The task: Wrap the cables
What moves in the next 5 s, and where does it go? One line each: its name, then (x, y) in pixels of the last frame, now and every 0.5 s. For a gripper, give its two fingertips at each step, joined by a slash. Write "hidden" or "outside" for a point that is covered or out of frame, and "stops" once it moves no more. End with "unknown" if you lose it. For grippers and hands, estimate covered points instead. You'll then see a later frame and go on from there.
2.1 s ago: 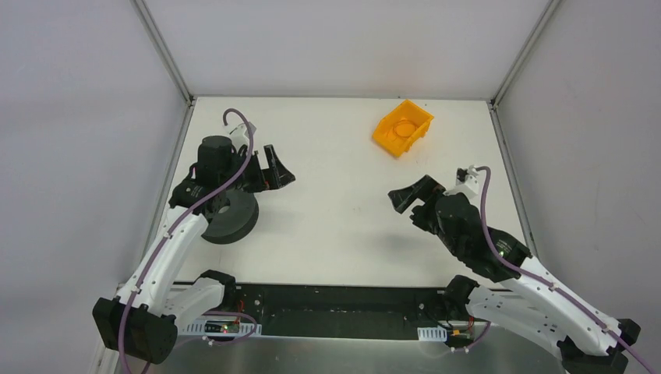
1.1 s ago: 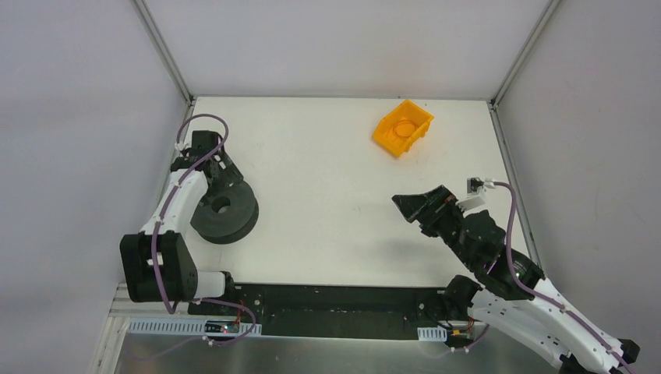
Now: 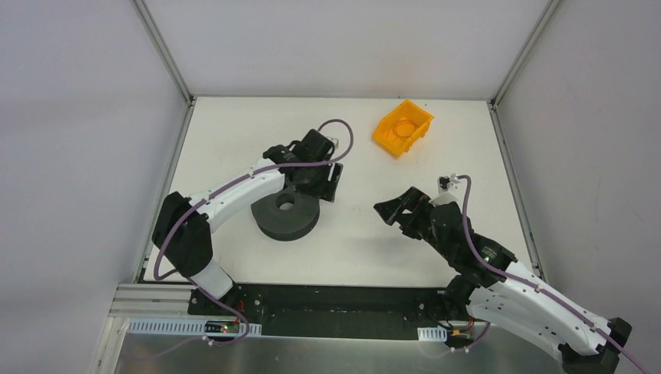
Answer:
dark gray spool: (285, 207) (286, 207) (284, 205) (291, 201) (310, 197) (321, 202) stops
robot's left gripper: (312, 193)/(332, 199) (313, 193)/(320, 204) (310, 192)/(313, 199) (318, 180)/(319, 180) (316, 170)/(316, 170) (308, 179)/(316, 182) (300, 189)/(307, 191) stops
robot's right gripper: (376, 205)/(396, 215) (422, 197)/(432, 207) (424, 201)/(436, 212) (419, 202)/(432, 213) (412, 201)/(427, 213) (407, 183)/(426, 190) (410, 144)/(423, 149) (392, 129)/(402, 131) (394, 132)/(401, 134) (395, 139)/(401, 140) (397, 135)/(397, 135)

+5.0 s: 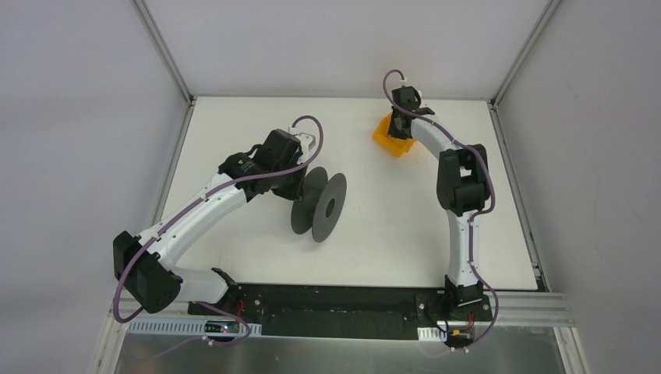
dark gray spool: (318, 205) (318, 205) (318, 205) (317, 205) (309, 200) (290, 192) (275, 188) (274, 188) (279, 192) (308, 202) (315, 202)
thin red wire: hidden (406, 127) (434, 118) (456, 119) (421, 144) (371, 174) (368, 172) (369, 174) (371, 173) (377, 166) (397, 158)
robot's left gripper: (301, 194)/(302, 194) (301, 193)/(302, 194) (300, 194)/(301, 194) (299, 194)/(300, 194) (298, 193)/(299, 194) (268, 181)/(268, 181) (261, 179)/(262, 179) (261, 179)/(261, 179) (266, 182)/(266, 182) (294, 189)/(296, 190) (304, 189)/(307, 191)
robot's right gripper: (397, 135)/(397, 135) (420, 106)/(420, 106) (514, 49)/(514, 49) (559, 35)/(559, 35) (467, 74)/(467, 74) (339, 196)/(348, 196) (340, 204)/(350, 191) (331, 218)/(337, 205) (333, 205)/(333, 205) (361, 161)/(361, 161) (461, 107)/(461, 107)

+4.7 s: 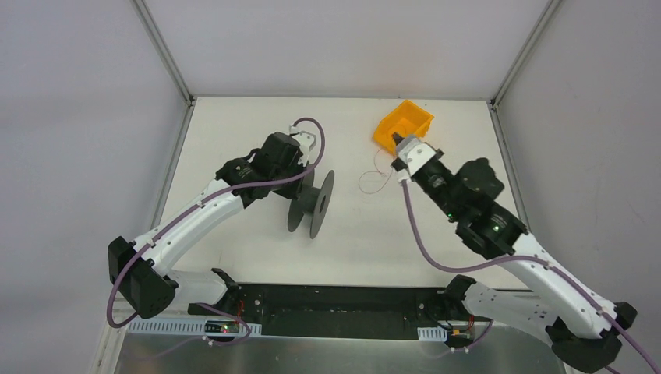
dark gray spool: (311, 201) (317, 203) (320, 202) (320, 200) (320, 196) (317, 187) (313, 179) (311, 164) (308, 149) (305, 134) (302, 114)
thin red wire: (380, 164) (409, 153) (402, 162) (382, 175) (381, 176) (378, 177) (375, 178) (374, 177) stops
robot's left gripper: (298, 187)/(301, 189) (309, 190)/(312, 192) (307, 187)/(315, 192) (304, 184)/(313, 190) (301, 182)/(312, 188) (323, 179)/(330, 188) (343, 189)/(347, 201) (351, 194)/(353, 199) (346, 186)/(347, 186) (344, 176)/(345, 176) (325, 171)/(325, 171)
robot's right gripper: (394, 134)/(394, 134) (502, 104)/(502, 104) (391, 149)/(391, 149) (368, 179)/(368, 179) (364, 190)/(364, 190) (350, 202)/(350, 202) (343, 208)/(343, 208) (342, 209)/(342, 209) (346, 216)/(350, 203) (334, 204)/(339, 190) (352, 188)/(352, 188)

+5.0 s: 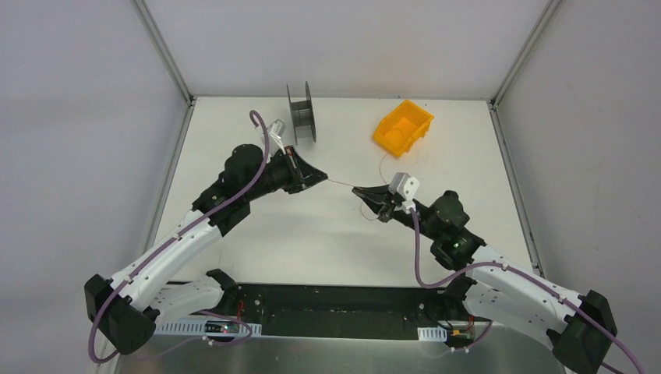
dark gray spool: (302, 113) (297, 92) (296, 92) (296, 94) (298, 107) (309, 142) (320, 177) (328, 201) stops
robot's left gripper: (326, 173)/(326, 173) (303, 171)/(314, 169) (264, 131)/(278, 127) (279, 103)/(293, 100) (285, 124)/(286, 124) (293, 162)/(293, 163) (304, 193)/(305, 193) (305, 195)/(305, 196) (306, 185)/(310, 190) stops
robot's right gripper: (353, 188)/(353, 188) (363, 189)/(363, 189) (376, 201)/(376, 201) (376, 205)/(376, 205) (371, 203)/(371, 203) (374, 179)/(374, 179) (377, 158)/(377, 158) (351, 175)/(351, 175) (348, 182)/(348, 182) (346, 188)/(346, 188) (343, 190)/(343, 190)

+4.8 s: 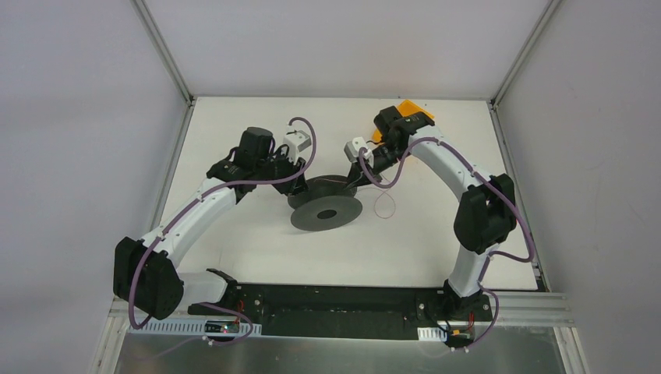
dark gray spool: (325, 202) (327, 202) (328, 202) (330, 201) (332, 200) (331, 200) (330, 199) (330, 200) (321, 201) (299, 188) (281, 176)
thin red wire: (370, 187) (370, 187) (371, 188) (371, 188) (372, 188) (372, 188) (372, 188) (370, 188) (365, 187) (346, 179) (330, 172)
robot's left gripper: (304, 183)/(308, 186) (304, 181)/(311, 187) (309, 180)/(316, 190) (313, 176)/(319, 185) (314, 174)/(321, 184) (317, 173)/(323, 183) (321, 178)/(322, 180) (320, 179)/(321, 179) (310, 180)/(310, 180) (275, 167)/(275, 167) (262, 166)/(263, 166)
robot's right gripper: (344, 189)/(344, 189) (342, 192)/(342, 192) (341, 189)/(341, 189) (341, 191)/(341, 191) (340, 190)/(340, 190) (340, 191)/(340, 191) (340, 191)/(340, 191) (340, 188)/(340, 188) (346, 179)/(344, 169) (348, 166)/(351, 159) (334, 175)/(343, 170)

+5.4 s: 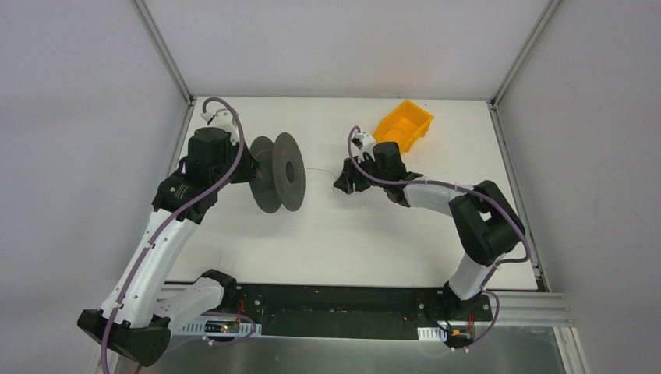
dark gray spool: (277, 173) (274, 170) (275, 156) (284, 158) (286, 177) (290, 196) (289, 198) (288, 200) (287, 200) (286, 190) (286, 184)
thin red wire: (324, 170) (322, 168) (319, 177) (316, 184) (307, 191) (306, 185) (308, 187) (311, 189) (312, 189) (310, 180) (311, 174)
robot's left gripper: (256, 162)/(257, 162) (252, 162)/(253, 162) (257, 135)/(258, 135) (266, 150)/(267, 150) (268, 163)/(269, 163) (277, 180)/(278, 180) (285, 195)/(285, 195) (277, 190)/(278, 190) (269, 183)/(270, 183) (266, 175)/(266, 175) (263, 171)/(263, 171)
robot's right gripper: (335, 184)/(345, 179) (323, 183)/(328, 180) (318, 212)/(318, 212) (301, 204)/(301, 204) (311, 195)/(311, 195) (316, 169)/(316, 169) (323, 171)/(326, 169) (329, 196)/(338, 188) (331, 194)/(340, 186) (316, 201)/(322, 193) (334, 196)/(341, 183)

